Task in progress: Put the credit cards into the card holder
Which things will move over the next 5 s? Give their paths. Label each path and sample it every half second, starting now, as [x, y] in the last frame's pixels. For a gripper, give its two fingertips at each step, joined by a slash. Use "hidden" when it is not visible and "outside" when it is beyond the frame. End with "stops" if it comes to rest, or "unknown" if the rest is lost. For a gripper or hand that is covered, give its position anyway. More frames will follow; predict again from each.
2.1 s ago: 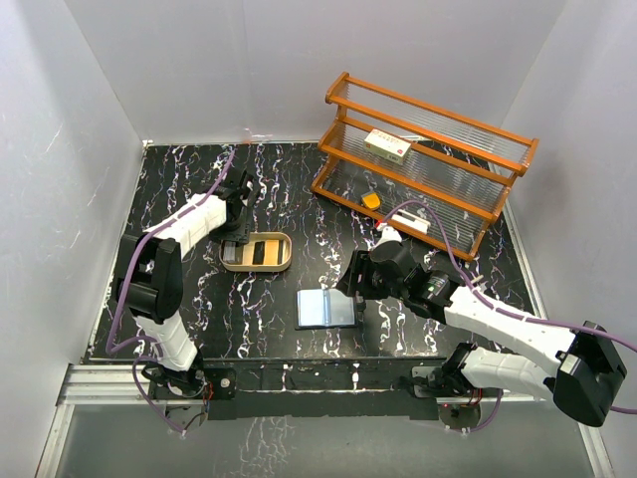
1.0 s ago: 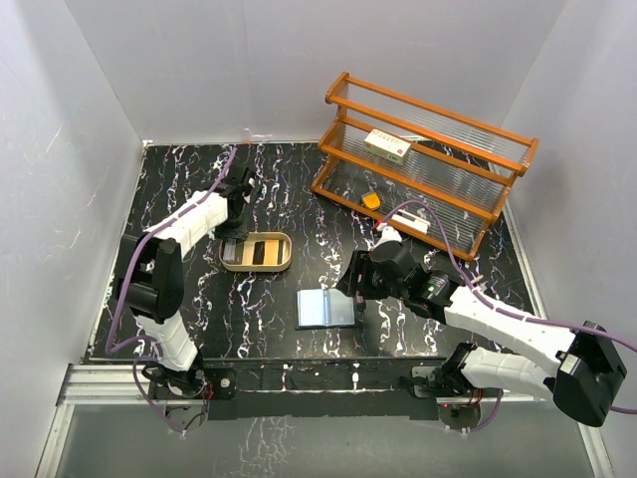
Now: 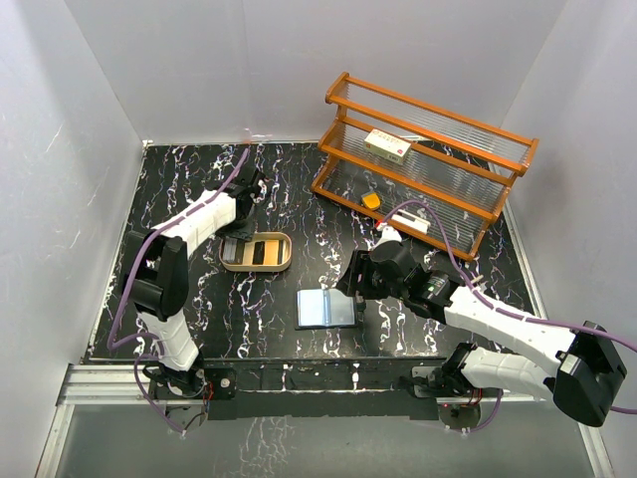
robot's left gripper: [225, 238]/[239, 241] [217, 242]/[242, 247] [214, 241]/[238, 244] [212, 244]/[236, 242] [210, 246]/[230, 243] [210, 242]/[227, 239] [213, 238]/[223, 236] [215, 235]/[219, 234] [213, 236]/[223, 235] [206, 242]/[232, 239] [207, 250]/[232, 248]

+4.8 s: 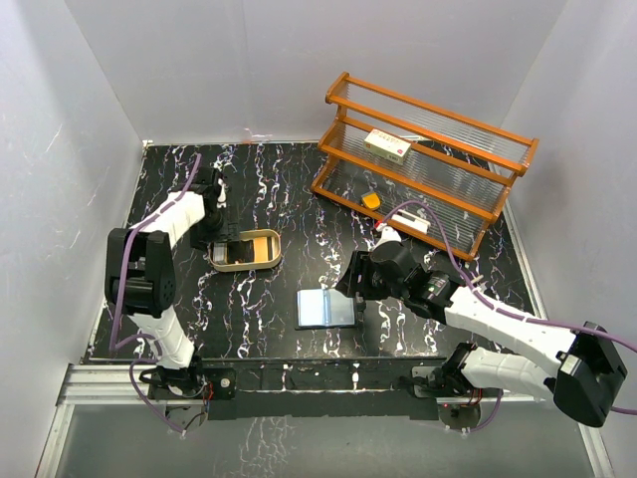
tan oval tray: [245, 250] [242, 250] [244, 249] [249, 248] [262, 247] stops
black credit card: [237, 251] [224, 251] [222, 251] [227, 250] [241, 249] stops
robot's left gripper: [206, 250]/[233, 248] [206, 246]/[222, 245] [204, 239]/[219, 240] [215, 244]/[230, 244] [225, 244]/[247, 241] [205, 235]/[216, 228] [209, 245]/[215, 239] [217, 254]/[222, 249] stops
robot's right gripper: [338, 285]/[355, 286] [337, 285]/[355, 286] [337, 285]/[355, 286] [338, 285]/[356, 286] [321, 267]/[340, 268] [267, 247]/[288, 249] [229, 244]/[251, 244] [225, 241]/[248, 242] [227, 244]/[247, 244] stops

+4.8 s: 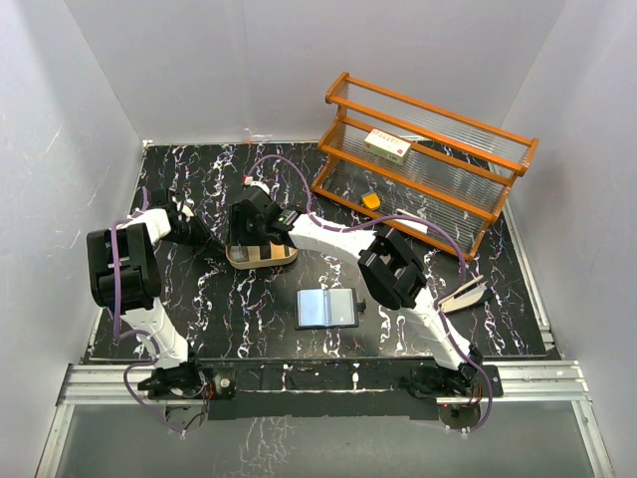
black credit card: [241, 249] [243, 246] [255, 249] [285, 260] [307, 272] [318, 283] [328, 294] [335, 303] stops
robot's left gripper: [221, 253]/[225, 249] [221, 253]/[225, 249] [216, 251]/[221, 245] [233, 238]/[241, 233] [293, 282]/[295, 282] [299, 310]/[302, 310] stops
robot's right gripper: [228, 243]/[244, 243] [238, 242]/[244, 242] [243, 232]/[245, 232] [273, 236]/[276, 236] [311, 275]/[313, 275] [330, 295]/[332, 295] [337, 298]/[339, 298] [334, 298]/[336, 299] stops

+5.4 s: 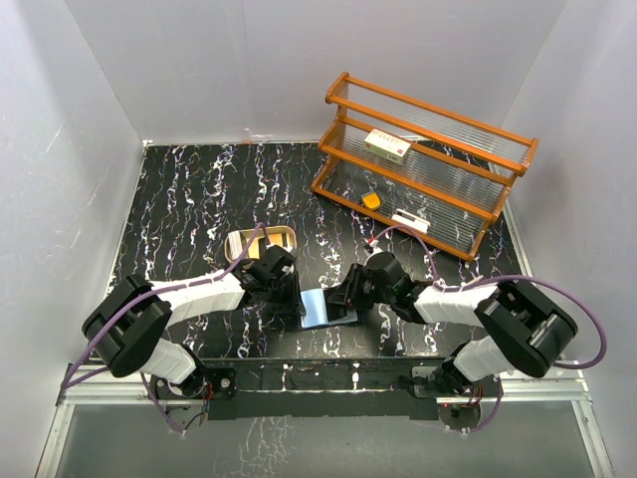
robot's left gripper: [302, 313]/[305, 313] [301, 313]/[305, 313] [295, 315]/[301, 315] [288, 315]/[294, 314] [289, 316]/[293, 316] stops

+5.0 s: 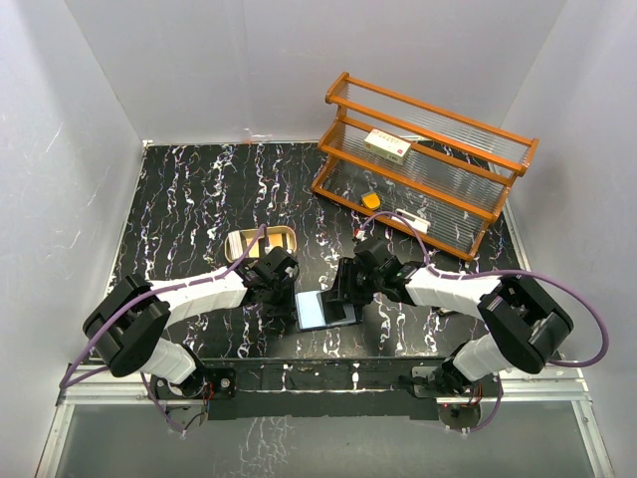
black credit card: [332, 307] [327, 312] [327, 314] [327, 316] [327, 319] [334, 315] [338, 312] [337, 312] [334, 312] [331, 313] [325, 313]
robot's left gripper: [293, 316]/[296, 316] [294, 316]/[296, 316] [292, 316]/[295, 315] [292, 313]/[295, 313] [292, 320]/[295, 320] [298, 323]/[301, 323] [302, 326]/[304, 325] stops
robot's right gripper: [328, 298]/[341, 300] [325, 300]/[335, 302] [327, 305]/[335, 305] [331, 307]/[333, 308] [334, 311]/[335, 311] [341, 305]/[343, 306] [346, 304]/[348, 304] [350, 300]/[352, 300] [349, 306]/[351, 306] [342, 308]/[345, 308] [329, 308]/[333, 309]

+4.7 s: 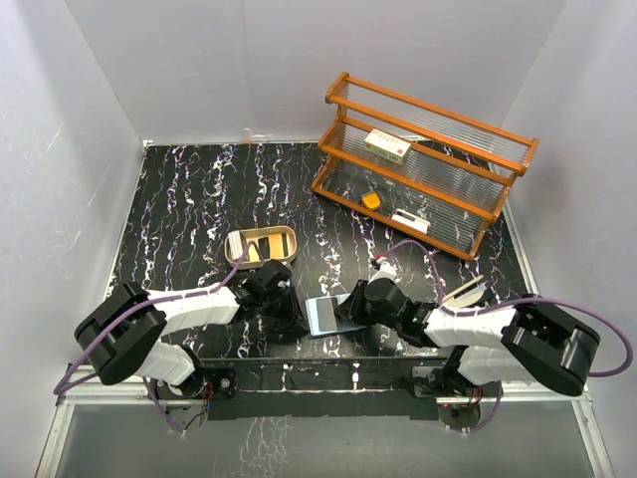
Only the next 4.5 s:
robot's left gripper: [306, 328]/[308, 327] [303, 325]/[306, 324] [279, 288]/[300, 285] [220, 248]/[250, 240] [214, 248]/[242, 240] [199, 246]/[211, 235] [210, 252]/[213, 248] [218, 253]/[221, 249] stops
robot's right gripper: [336, 309]/[340, 310] [328, 307]/[332, 308] [325, 290]/[345, 292] [327, 290]/[353, 290] [325, 292]/[351, 291] [280, 265]/[307, 265] [245, 256]/[271, 257] [228, 250]/[254, 249] [224, 249]/[249, 247] [225, 249]/[244, 247]

